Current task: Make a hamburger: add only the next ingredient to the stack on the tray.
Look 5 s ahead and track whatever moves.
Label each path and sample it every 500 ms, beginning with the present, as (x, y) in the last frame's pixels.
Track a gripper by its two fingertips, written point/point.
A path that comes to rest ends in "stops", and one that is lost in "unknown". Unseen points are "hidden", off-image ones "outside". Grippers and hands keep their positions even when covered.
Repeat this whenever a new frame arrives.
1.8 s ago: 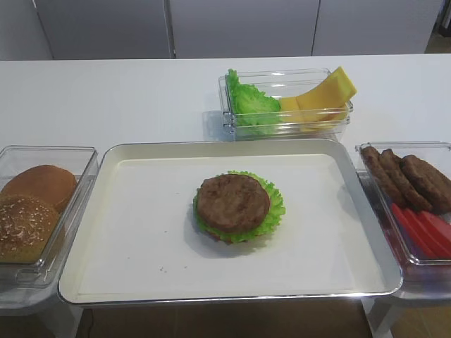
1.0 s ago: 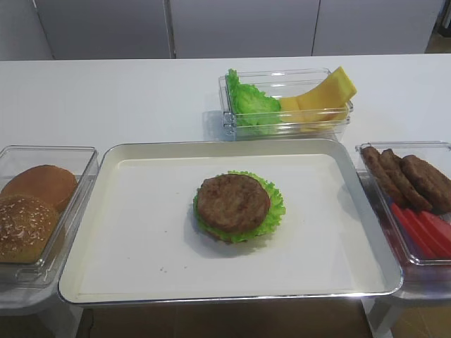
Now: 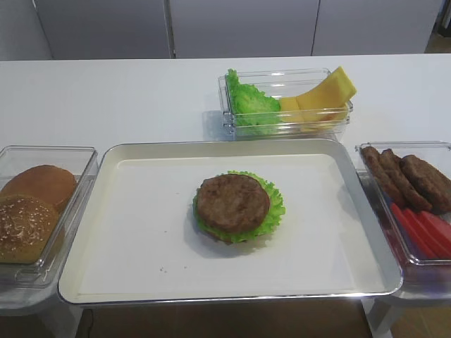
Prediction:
yellow cheese slice: (326, 99) (326, 99) (326, 99) (326, 99) (326, 99) (326, 99) (326, 99) (327, 97) (333, 90) (341, 78) (348, 66)
robot's right gripper: outside outside outside (371, 62)/(399, 63) (357, 72)/(380, 77) (343, 85)/(359, 90) (346, 88)/(350, 90) (347, 88)/(349, 89) (349, 71)/(351, 71) (352, 47)/(354, 48) (357, 28)/(358, 28)

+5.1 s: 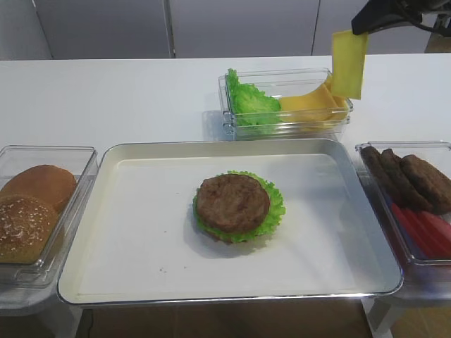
yellow cheese slice: (349, 64) (349, 60) (351, 49) (338, 50) (329, 66) (322, 80) (310, 85) (294, 92) (271, 103) (261, 109) (254, 123)
robot's right gripper: (357, 28)/(358, 29) (357, 24)/(358, 24) (362, 6)/(364, 7) outside/(341, 0) (326, 7)/(327, 8) (332, 22)/(334, 22) (308, 27)/(309, 28) (283, 36)/(284, 36) (252, 48)/(254, 48) (245, 50)/(246, 51) (240, 69)/(242, 69)

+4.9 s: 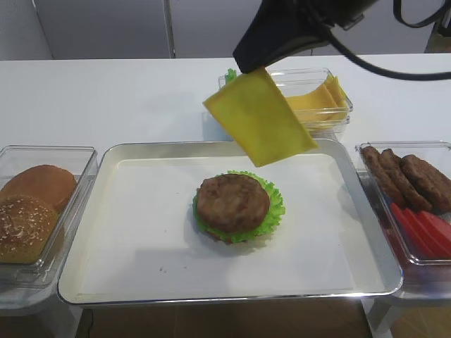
yellow cheese slice: (260, 117) (236, 144) (213, 170) (219, 187) (223, 220) (223, 229) stops
robot's right gripper: (241, 63)/(243, 63) (223, 93)/(224, 93) (197, 126)/(199, 126) (205, 142)/(207, 142) (219, 144)/(220, 144) (226, 143)/(227, 142) (226, 142)/(227, 142) (242, 130)/(251, 127) (330, 114)/(353, 109) (432, 139)/outside outside

